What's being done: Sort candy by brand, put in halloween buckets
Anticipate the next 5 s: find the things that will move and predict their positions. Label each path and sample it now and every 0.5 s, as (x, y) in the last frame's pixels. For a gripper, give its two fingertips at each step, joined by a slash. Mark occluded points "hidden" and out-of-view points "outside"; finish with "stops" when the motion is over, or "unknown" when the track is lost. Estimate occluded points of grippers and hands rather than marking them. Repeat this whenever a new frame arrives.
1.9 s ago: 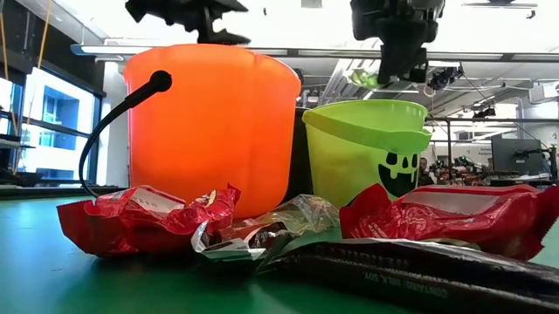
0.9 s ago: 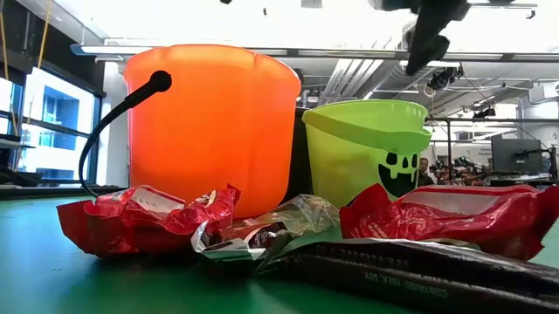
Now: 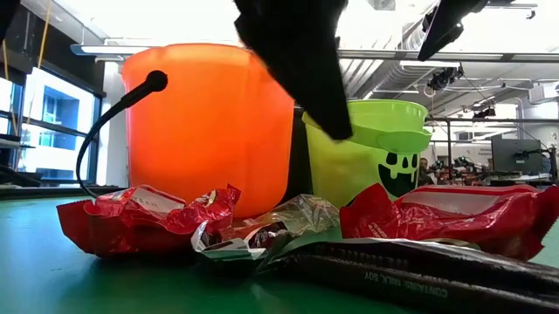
orange bucket: (209, 133) (248, 120) (286, 108) (254, 91) (229, 83) (254, 122) (243, 129) (232, 135) (223, 138) (218, 140) (218, 140)
green bucket: (367, 155) (387, 154) (408, 154) stops
black bucket: (288, 158) (282, 159) (276, 160) (276, 160) (276, 160) hidden hidden (276, 160) stops
robot's left gripper: (342, 114)/(347, 111) (344, 121)/(328, 128) (364, 97)/(325, 115) (337, 26)/(320, 13) (360, 33)/(350, 17) (358, 72)/(344, 69) (313, 55)/(289, 49) (290, 10)/(267, 0) (277, 67)/(237, 73) (296, 40)/(246, 32) (345, 122)/(293, 138)
robot's right gripper: (428, 45)/(421, 60) (424, 43)/(419, 59) (424, 43)/(419, 59) (423, 42)/(418, 58) outside/(365, 8) (293, 64)/(290, 83) (280, 83)/(276, 101) (264, 12)/(262, 36) outside outside outside/(326, 5)

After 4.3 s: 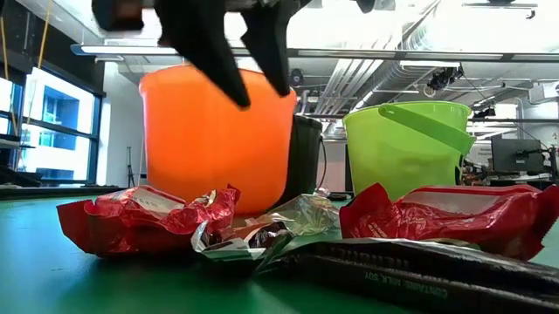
clear wrapped candy: (297, 215) (302, 216) (306, 216) (309, 216) hidden hidden hidden hidden hidden hidden hidden
robot's left gripper: (286, 74)/(251, 84) (346, 75)/(303, 75) (345, 154)/(297, 175) (344, 172)/(301, 191) (331, 180)/(320, 185) outside outside (403, 69)/(409, 66) outside (232, 33)/(239, 16) (223, 68)/(235, 51)
robot's right gripper: outside outside/(325, 2) outside/(328, 7) outside/(329, 9) outside/(330, 11) outside/(333, 4) outside outside outside (373, 85)/(381, 99) (346, 142)/(350, 153)

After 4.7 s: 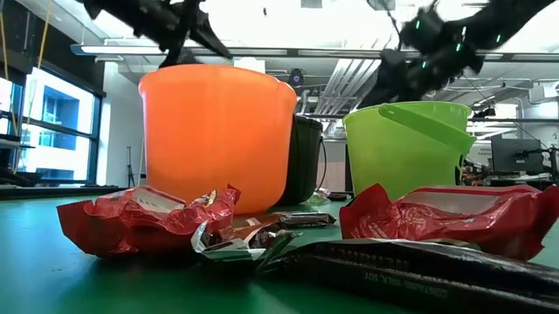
black bucket: (276, 160) (276, 160) (276, 160) (276, 160) (291, 160) (304, 160) stops
green wrapped candy: (318, 196) (317, 197) (316, 197) (315, 197) hidden hidden hidden hidden (409, 88) hidden hidden
robot's left gripper: (222, 66)/(232, 48) (221, 62)/(233, 46) (216, 65)/(228, 51) (218, 66)/(229, 54) (217, 68)/(229, 55) (214, 69)/(226, 59) (212, 72)/(223, 62) (211, 72)/(222, 64) (207, 74)/(219, 66) (205, 82)/(217, 75) (212, 77)/(223, 66)
robot's right gripper: (357, 109)/(363, 123) (343, 164)/(346, 172) (325, 192)/(328, 193) (316, 199)/(320, 199) (328, 201)/(328, 201) (370, 165)/(370, 165) (401, 168)/(401, 168) (414, 135)/(414, 135) (426, 92)/(426, 93) (381, 69)/(377, 80) (358, 142)/(358, 142)

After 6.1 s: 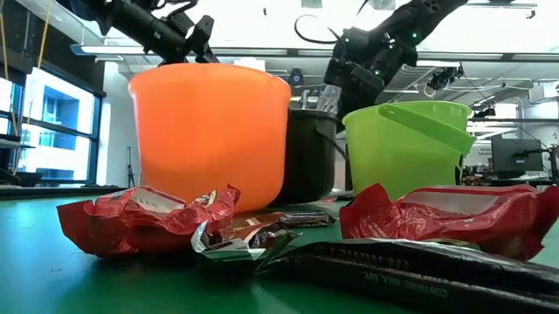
robot's left gripper: (213, 73)/(225, 63) (213, 73)/(225, 62) (213, 74)/(225, 63) (213, 73)/(225, 63) (213, 73)/(225, 63) (214, 73)/(225, 64) (217, 74)/(226, 64) (216, 79)/(224, 66) (212, 83)/(222, 68) (203, 87)/(215, 73) (204, 87)/(215, 73)
robot's right gripper: (328, 134)/(328, 134) (329, 125)/(329, 125) (337, 125)/(337, 125) (334, 180)/(337, 184) (330, 199)/(332, 200) (350, 146)/(350, 146) (410, 74)/(410, 75) (412, 92)/(406, 115) (337, 113)/(338, 119) (313, 157)/(314, 159) (300, 175)/(303, 178)

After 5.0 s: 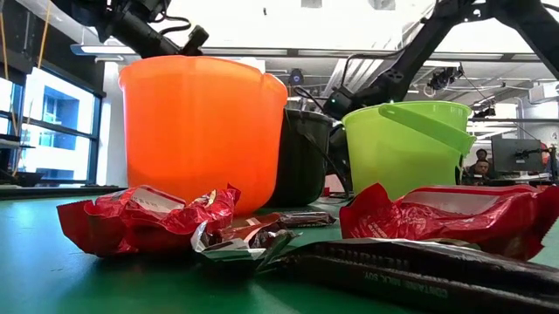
robot's right gripper: (300, 175)/(303, 178) (289, 178)/(300, 183) (294, 183)/(303, 186) (302, 195)/(311, 197) (308, 199)/(309, 199) (345, 150)/(345, 150) (405, 87)/(405, 87) (413, 111)/(411, 116) (354, 97)/(355, 107) (304, 151)/(314, 167) (284, 177)/(297, 190)

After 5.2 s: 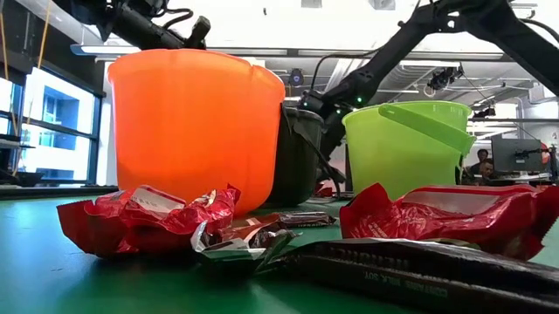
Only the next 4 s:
orange bucket: (196, 133) (196, 133) (195, 133) (190, 131) (186, 130) (184, 129) stops
robot's right gripper: (281, 180)/(295, 191) (284, 182)/(295, 189) (277, 192)/(288, 199) (287, 195)/(287, 196) (303, 149)/(303, 149) (290, 168)/(297, 173) (284, 180)/(300, 186) (281, 194)/(297, 202) (292, 206)/(298, 208)

